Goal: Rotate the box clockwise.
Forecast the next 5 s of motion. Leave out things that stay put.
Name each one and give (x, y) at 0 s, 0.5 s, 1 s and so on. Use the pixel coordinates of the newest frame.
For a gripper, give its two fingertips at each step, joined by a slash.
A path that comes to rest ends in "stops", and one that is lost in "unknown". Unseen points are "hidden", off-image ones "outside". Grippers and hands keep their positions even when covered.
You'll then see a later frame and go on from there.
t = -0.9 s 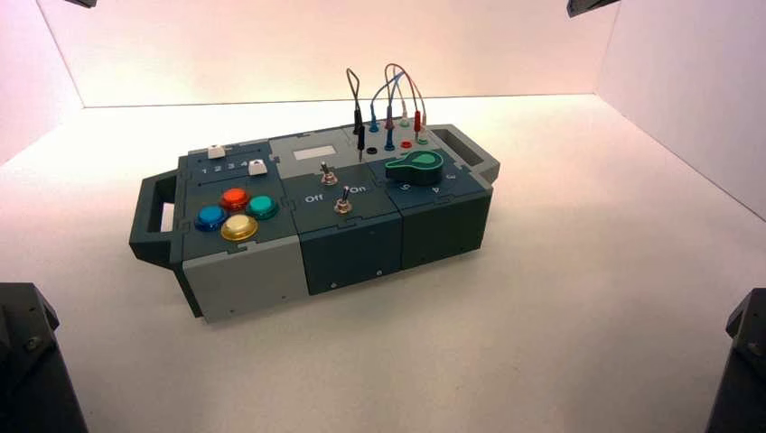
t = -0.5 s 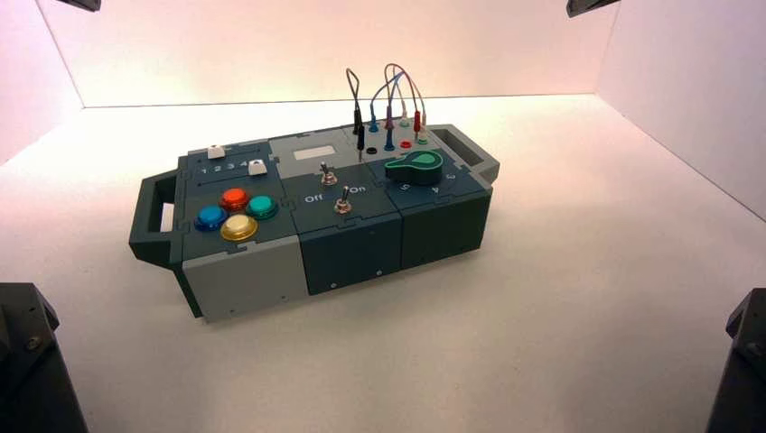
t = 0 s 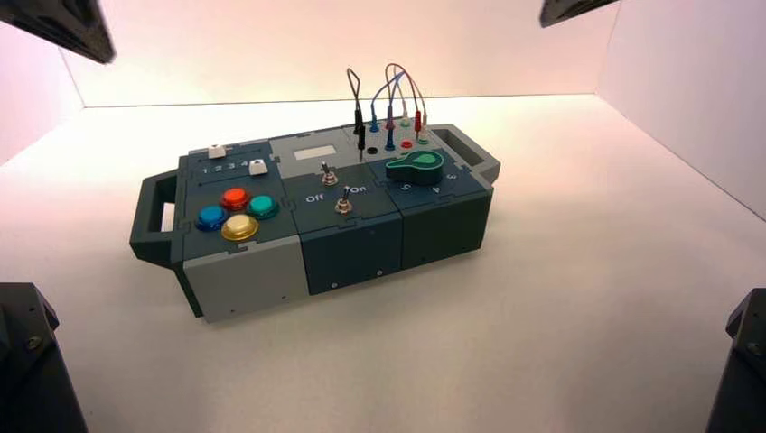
control box with buttons and wires: (323, 213) (323, 213) (323, 213) (323, 213) (323, 213) (323, 213) (328, 208) (333, 203) (346, 200) (364, 199) (383, 192)
robot's left gripper: (72, 57)/(72, 57) (182, 68)/(182, 68) (228, 180)/(228, 180) (219, 284)/(220, 284) (226, 321)/(226, 321) (265, 331)/(265, 332) (232, 309)/(233, 309) (211, 277)/(211, 277) (209, 240)/(210, 240) (226, 226)/(227, 226) (208, 206)/(208, 206)
robot's right gripper: (559, 14)/(561, 14) (500, 10)/(502, 10) (437, 34)/(439, 34) (380, 65)/(382, 64) (369, 109)/(371, 109) (381, 122)/(382, 121) (389, 127)/(390, 127) (410, 129)/(412, 128) (431, 133)/(432, 133) (457, 139)/(459, 138) (469, 143)/(470, 143)

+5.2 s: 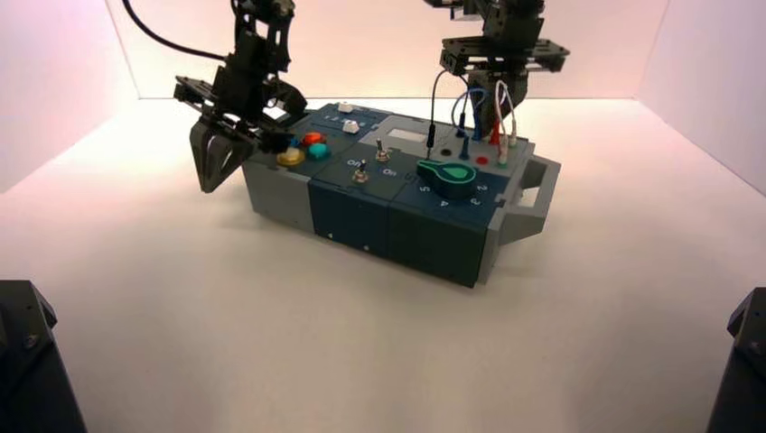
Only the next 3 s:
control box with buttons and wires: (391, 189) (407, 180) (409, 181) (409, 181) (416, 181) (425, 175) (419, 173)
robot's left gripper: (208, 199)/(208, 199) (235, 180)/(235, 180) (252, 162)/(252, 162) (266, 202)/(267, 202) (271, 199)/(272, 200) (282, 181)/(282, 182) (266, 139)/(267, 139)
robot's right gripper: (472, 140)/(472, 140) (469, 109)/(470, 109) (489, 91)/(490, 91) (485, 138)/(486, 138) (508, 153)/(508, 153) (525, 151)/(525, 151) (531, 151)/(532, 151)

